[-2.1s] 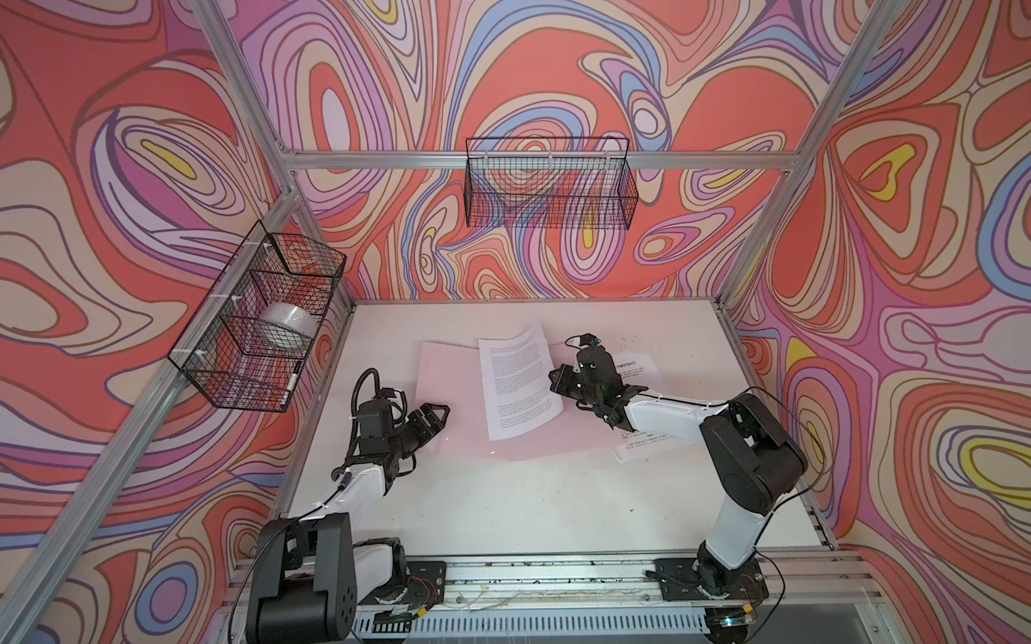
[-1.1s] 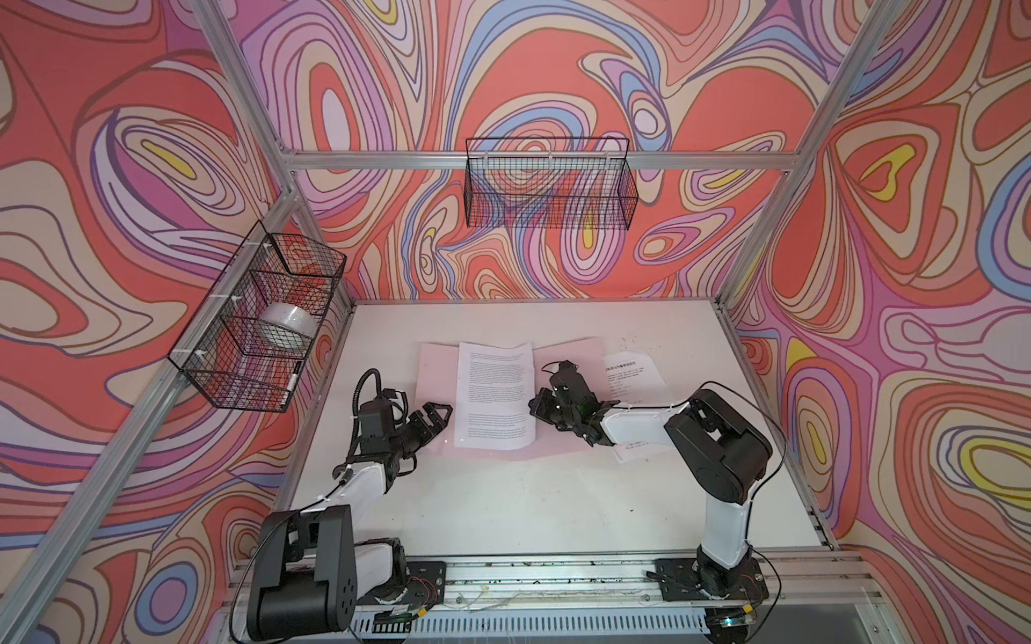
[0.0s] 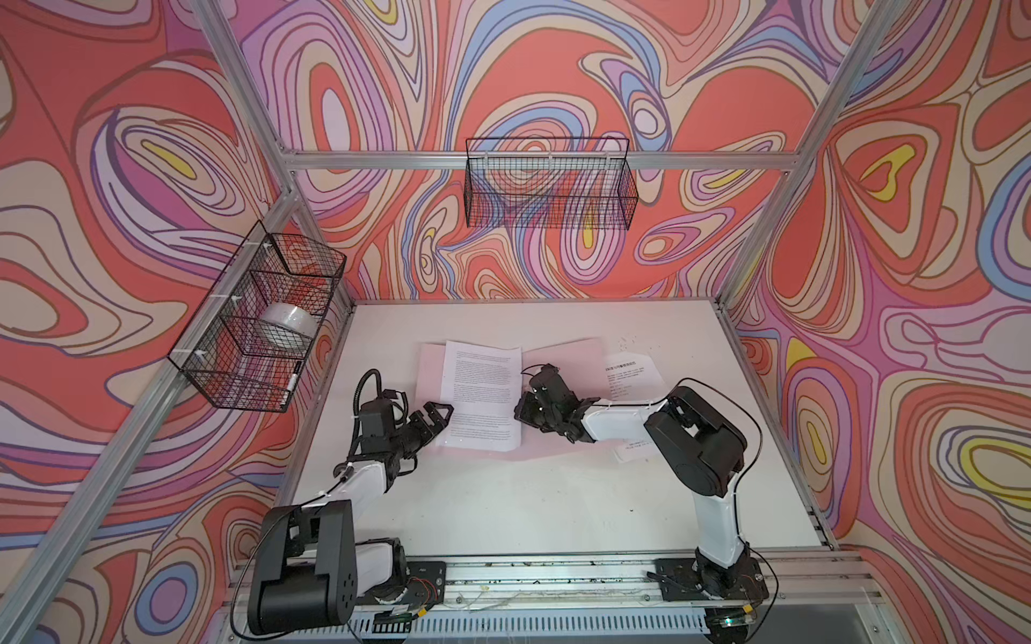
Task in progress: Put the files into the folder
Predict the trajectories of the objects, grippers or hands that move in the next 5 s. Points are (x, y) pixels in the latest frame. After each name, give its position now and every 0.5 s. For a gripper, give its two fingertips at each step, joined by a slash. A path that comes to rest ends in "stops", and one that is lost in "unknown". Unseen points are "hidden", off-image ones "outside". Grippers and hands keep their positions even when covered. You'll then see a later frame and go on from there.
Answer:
white sheet with dense text: (482, 396) (474, 398) (467, 402) (463, 401) (463, 398) (465, 394) (464, 394) (462, 397) (461, 399) (456, 404) (454, 406)
robot's right gripper: (515, 409)/(516, 409) (508, 412)/(508, 412) (500, 416)/(500, 416) (492, 418)/(492, 418) (495, 406)/(511, 409) (552, 389)/(565, 393) (536, 398)/(548, 401) (498, 375)/(512, 379) (495, 377)/(508, 382) (485, 382)/(498, 387) (482, 387)/(495, 391)

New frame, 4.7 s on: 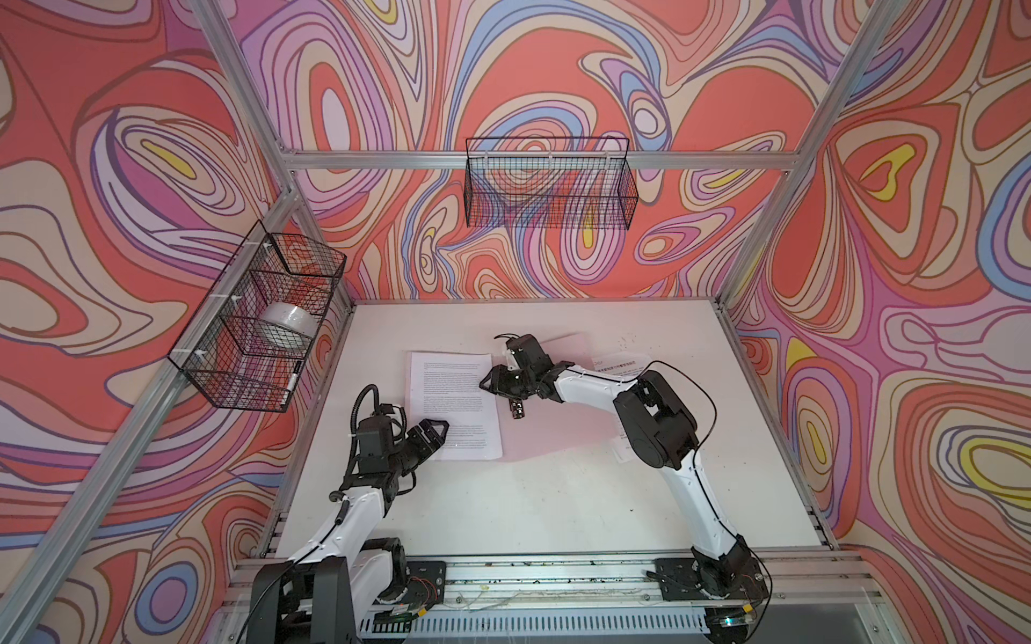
robot's right gripper: (480, 385)/(493, 389) (488, 386)/(502, 390) (498, 400)/(508, 403) (488, 424)/(497, 426) (478, 431)/(485, 432) (489, 431)/(498, 432) (496, 433)/(503, 434) (495, 436)/(495, 436) (491, 439)/(491, 439) (488, 437)/(495, 438) (504, 409)/(514, 412)

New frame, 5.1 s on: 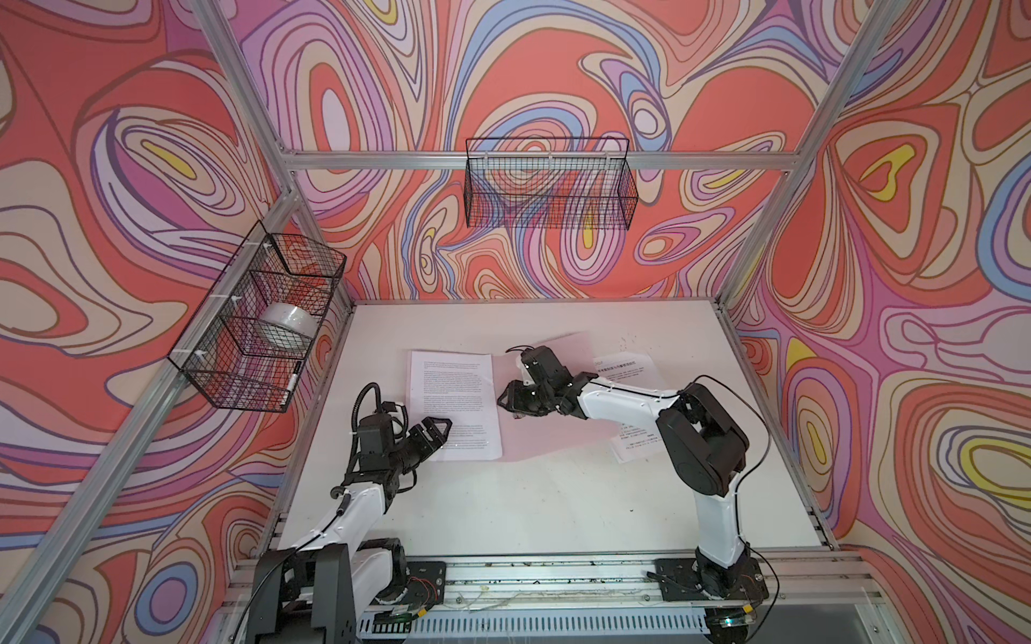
white sheet with dense text: (454, 406) (454, 406) (454, 406) (453, 407) (454, 404) (460, 405) (497, 361) (519, 346) stops
pink folder with metal clip: (504, 399) (504, 399) (504, 399) (503, 399) (506, 401) (514, 410) (544, 386) (548, 378) stops
robot's left gripper: (430, 441)/(450, 423) (430, 441)/(450, 423) (430, 441)/(450, 423) (430, 441)/(450, 423) (430, 438)/(448, 422) (433, 427)/(439, 422) (430, 434)/(443, 422) (426, 436)/(444, 420) (426, 426)/(444, 411) (431, 421)/(448, 406) (430, 418)/(447, 404)
robot's right gripper: (498, 402)/(510, 404) (487, 393)/(501, 395) (480, 395)/(494, 397) (477, 397)/(489, 400) (491, 390)/(505, 392) (520, 381)/(533, 384) (521, 387)/(534, 389) (536, 388)/(551, 390) (573, 367)/(595, 373) (619, 419)/(641, 432) (599, 422)/(619, 435)

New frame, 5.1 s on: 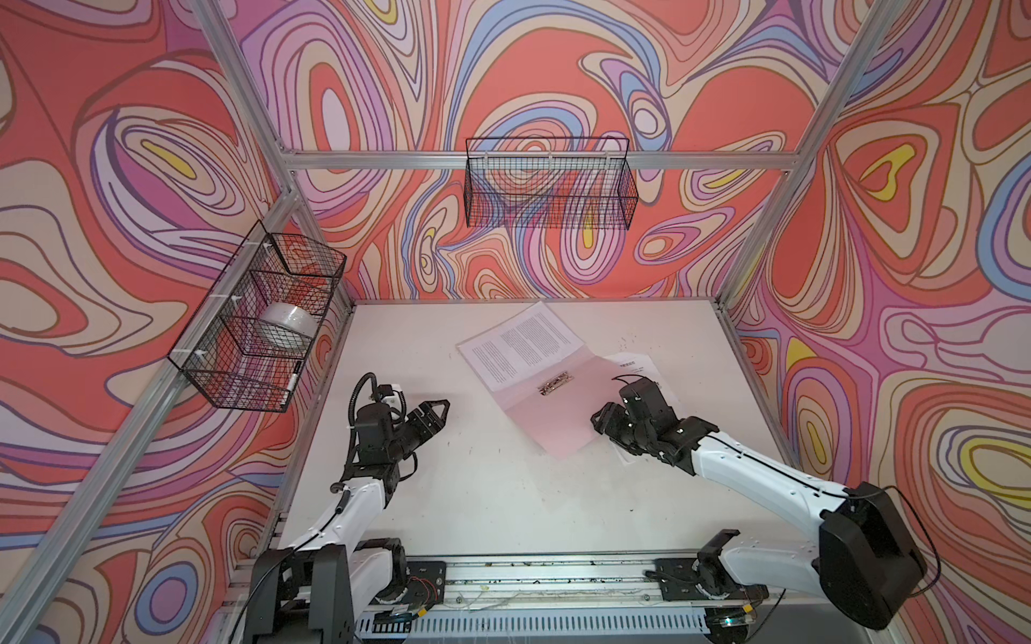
white sheet with dense text: (519, 346) (519, 346) (508, 354) (478, 381) (479, 400) (475, 406) (476, 403) (477, 395) stops
pink folder with metal clip: (548, 378) (548, 378) (541, 383) (524, 397) stops
robot's left gripper: (430, 418)/(447, 404) (430, 418)/(448, 404) (428, 418)/(446, 403) (422, 419)/(442, 405) (414, 415)/(437, 399) (409, 418)/(435, 401) (407, 422)/(435, 405) (422, 413)/(443, 400) (435, 408)/(442, 404) stops
robot's right gripper: (593, 418)/(613, 431) (581, 410)/(593, 421) (583, 419)/(583, 419) (577, 426)/(577, 426) (601, 372)/(618, 374) (550, 359)/(565, 359) (553, 413)/(565, 415) (545, 414)/(555, 417) (544, 413)/(553, 416) (545, 413)/(554, 416) (545, 401)/(546, 401)

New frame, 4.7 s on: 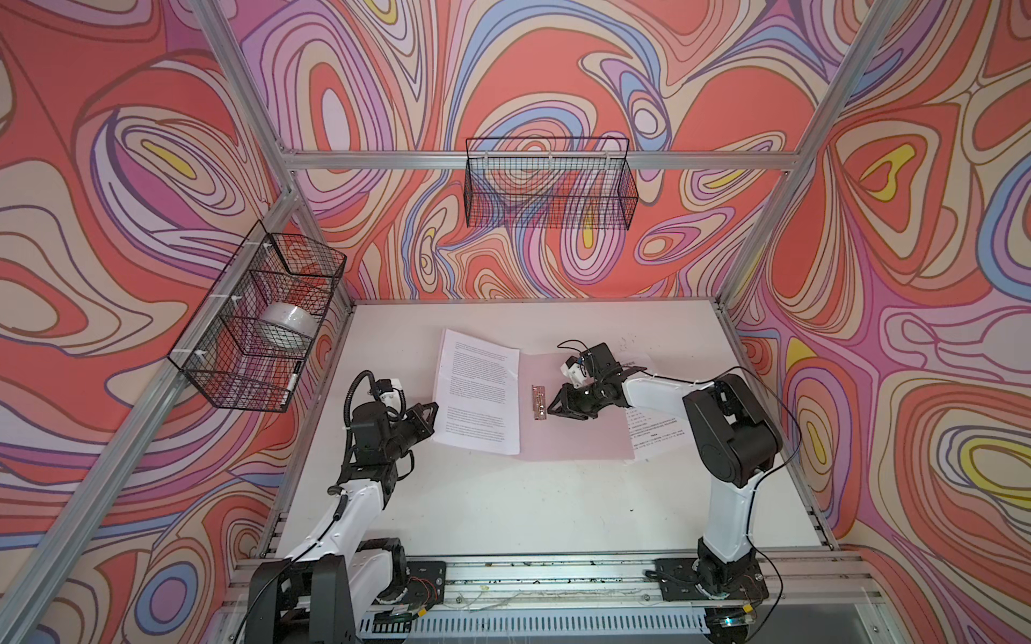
robot's right gripper: (549, 411)/(555, 413) (536, 404)/(537, 405) (535, 415)/(538, 416) (533, 414)/(533, 414) (533, 414)/(533, 414) (530, 410)/(530, 410) (533, 411)/(533, 411) (536, 416)/(537, 416) (545, 416)/(545, 416) (543, 414)/(543, 414) (541, 394)/(547, 396)

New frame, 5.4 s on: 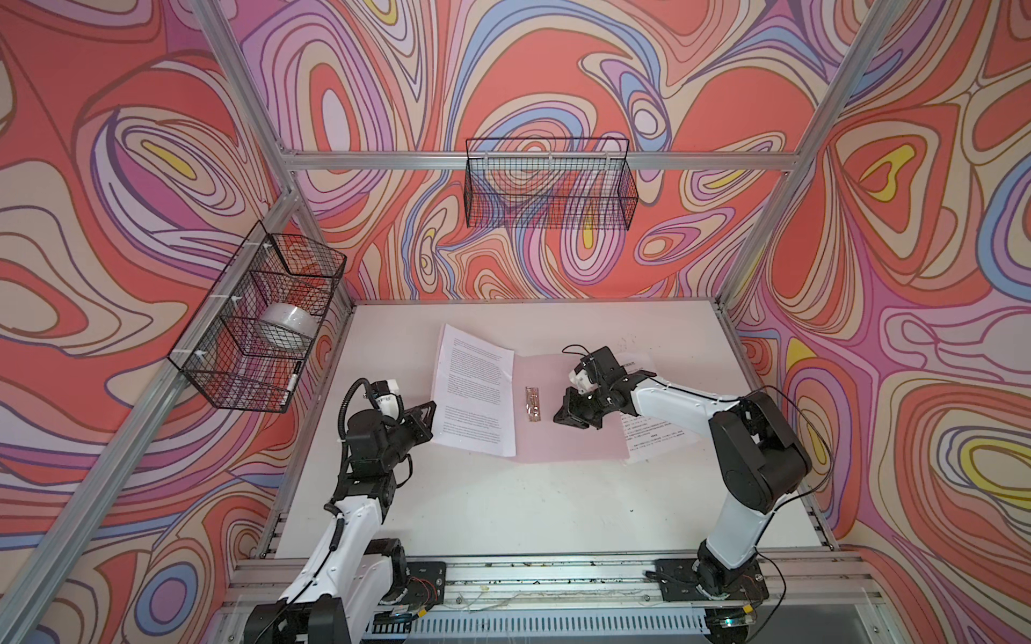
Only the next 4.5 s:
white sheet with dense text: (475, 393) (475, 393) (476, 393) (474, 392) (467, 393) (463, 397) (444, 402) (430, 405) stops
pink folder with metal clip: (527, 401) (527, 401) (528, 399) (526, 397) (520, 397) (517, 399) (499, 400) (486, 401) stops
robot's left gripper: (433, 405)/(434, 404) (433, 407)/(434, 406) (434, 407)/(434, 407) (434, 408)/(434, 408) (397, 397)/(426, 381) (392, 385)/(422, 367) (434, 405)/(463, 391) (501, 382)/(533, 376) (547, 358)/(576, 356) (568, 366)/(589, 363)
robot's right gripper: (554, 419)/(556, 420) (531, 421)/(535, 423) (519, 387)/(522, 389) (527, 371)/(530, 373) (585, 375)/(600, 380) (603, 392)/(618, 395) (570, 397)/(583, 398) (561, 389)/(574, 391) (592, 367)/(607, 372) (624, 358)/(638, 364)

